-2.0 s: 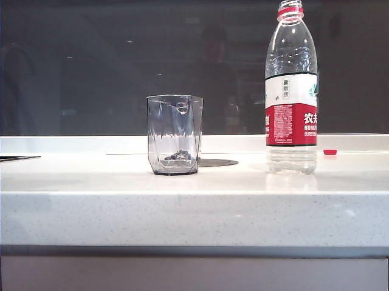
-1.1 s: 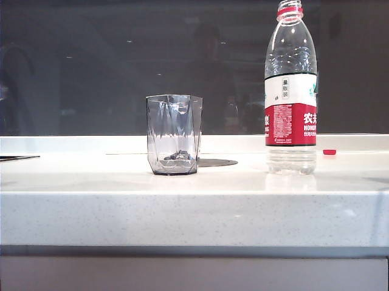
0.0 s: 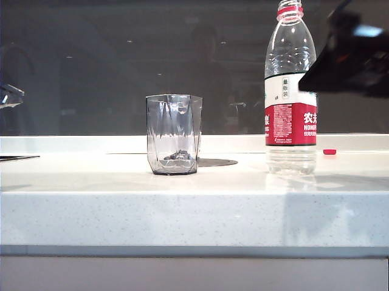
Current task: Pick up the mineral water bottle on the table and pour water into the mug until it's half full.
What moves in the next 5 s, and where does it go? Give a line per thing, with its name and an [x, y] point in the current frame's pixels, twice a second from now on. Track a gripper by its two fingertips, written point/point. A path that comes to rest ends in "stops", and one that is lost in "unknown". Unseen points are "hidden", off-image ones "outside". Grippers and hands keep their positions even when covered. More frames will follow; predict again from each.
clear water bottle with red and white label: [291, 92] [291, 92] [286, 93] [286, 93] [288, 93] [290, 83] [275, 76] [273, 75] [277, 77] stops
robot's left gripper: [7, 96]/[7, 96] [16, 92]/[16, 92] [17, 92]/[17, 92] [17, 92]/[17, 92] [17, 92]/[17, 92] [14, 92]/[14, 92] [9, 88]/[9, 88] [9, 88]/[9, 88] [9, 88]/[9, 88] [0, 92]/[0, 92] [2, 91]/[2, 91]
robot's right gripper: [303, 83]/[361, 87] [282, 111]/[337, 115] [253, 121]/[304, 125] [255, 113]/[306, 117] [266, 112]/[293, 115] [272, 103]/[297, 96] [264, 98]/[280, 79] [273, 98]/[279, 74] [283, 98]/[284, 73] [286, 95]/[285, 70] [286, 92]/[285, 67]

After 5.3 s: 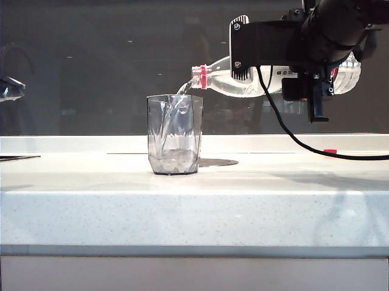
clear water bottle with red and white label: [278, 74] [278, 74] [278, 74] [278, 73] [277, 71] [273, 67] [288, 76] [305, 86] [309, 93] [306, 95] [308, 95]
robot's right gripper: [286, 91]/[285, 66] [287, 91]/[285, 65] [287, 90]/[285, 65] [287, 90]/[285, 64] [285, 90]/[286, 64] [275, 89]/[283, 64] [266, 79]/[294, 67] [289, 103]/[318, 104] [284, 113]/[313, 116] [279, 113]/[317, 117] [288, 131]/[340, 139]

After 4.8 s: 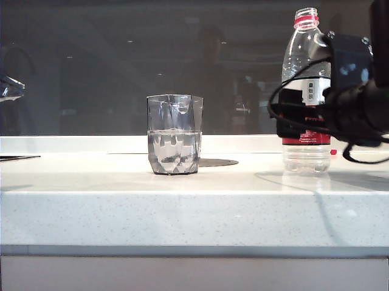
robot's left gripper: [7, 89]/[7, 89] [2, 91]/[2, 91] outside outside stops
robot's right gripper: [281, 126]/[326, 130] [297, 130]/[349, 144] [300, 75]/[322, 91] [298, 51]/[298, 52] [297, 55]/[297, 56] [351, 65]/[351, 65] outside outside outside stops

